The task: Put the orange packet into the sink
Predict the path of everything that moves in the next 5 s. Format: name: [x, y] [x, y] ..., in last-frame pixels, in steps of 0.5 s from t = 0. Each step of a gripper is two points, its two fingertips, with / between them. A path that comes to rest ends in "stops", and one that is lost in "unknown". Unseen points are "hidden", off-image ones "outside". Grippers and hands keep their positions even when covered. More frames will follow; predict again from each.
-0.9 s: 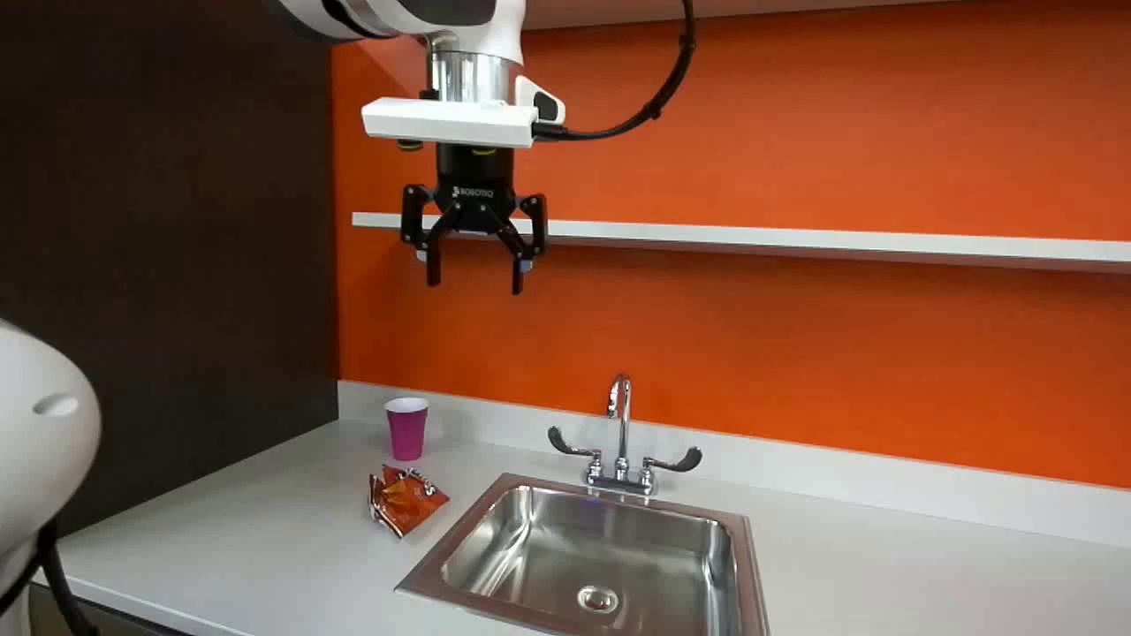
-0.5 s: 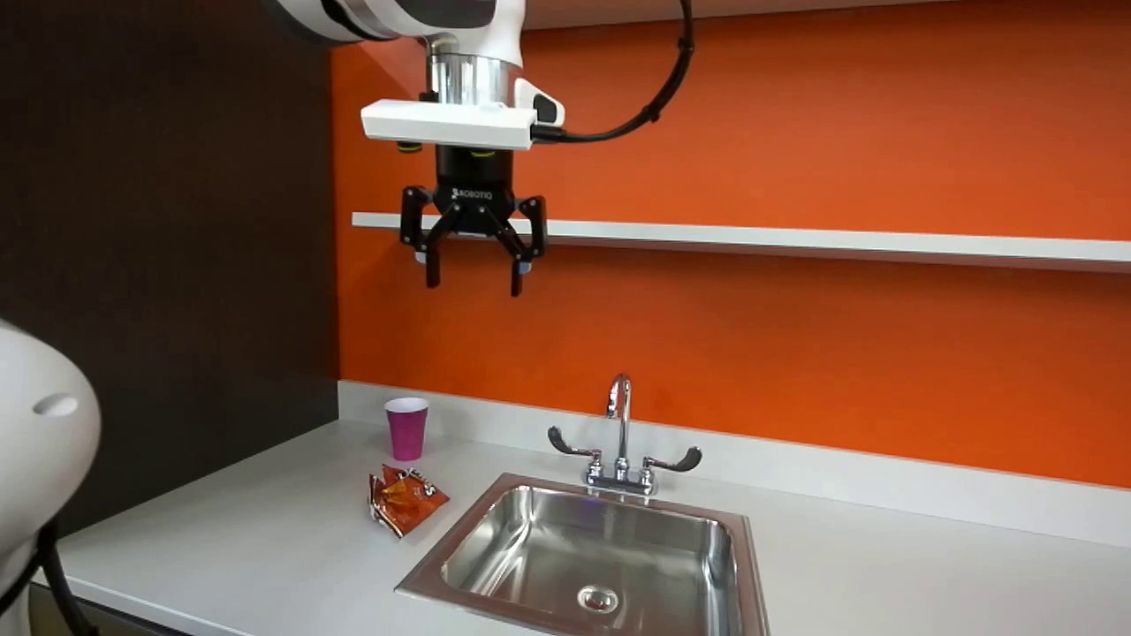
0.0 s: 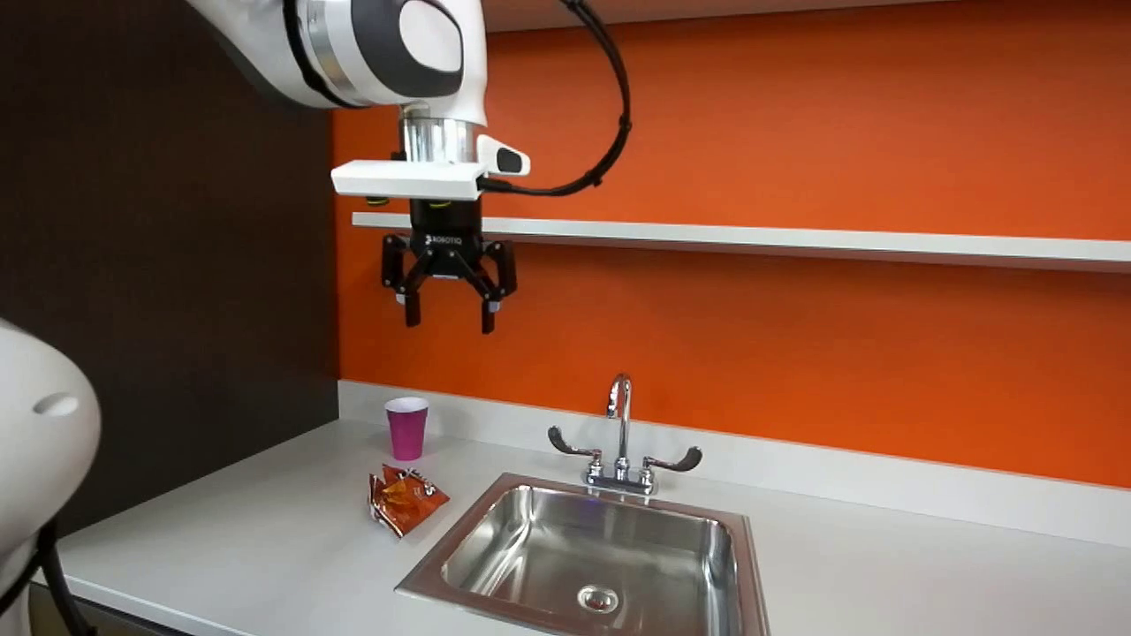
gripper: [489, 332]/[419, 328] [447, 381]/[384, 376] [428, 416]/[372, 405] [428, 439]/[376, 427] [425, 461]/[375, 449] [422, 478]/[372, 467] [425, 490]/[377, 479] [432, 491]/[386, 479] [447, 493]/[402, 482] [449, 496]/[404, 485] [433, 499]/[413, 494]

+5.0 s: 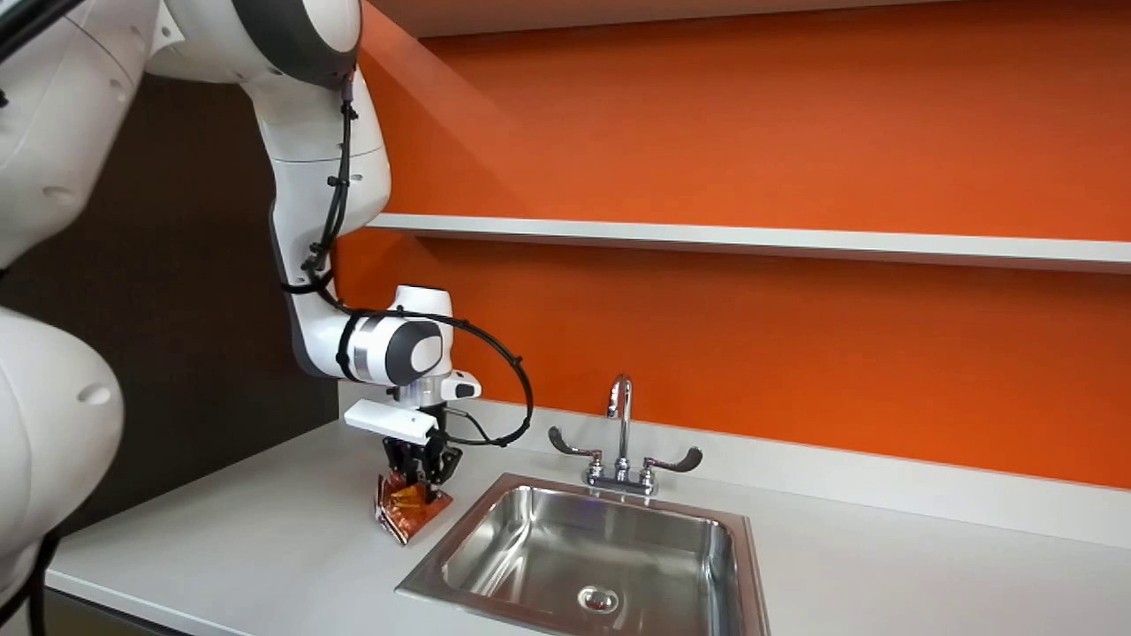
orange packet: [410, 505] [413, 504] [431, 488] [483, 458] [546, 464] [584, 498] [587, 542] [586, 579] [579, 596] stops
gripper: [433, 499]/[413, 494] [420, 501]/[419, 501] [438, 481]/[438, 481] [487, 441]/[487, 441] [561, 455]/[560, 454] [600, 492]/[599, 492] [599, 536]/[598, 536] [592, 574]/[592, 573] [585, 601]/[584, 601] [599, 608]/[571, 600] [612, 567]/[559, 554]

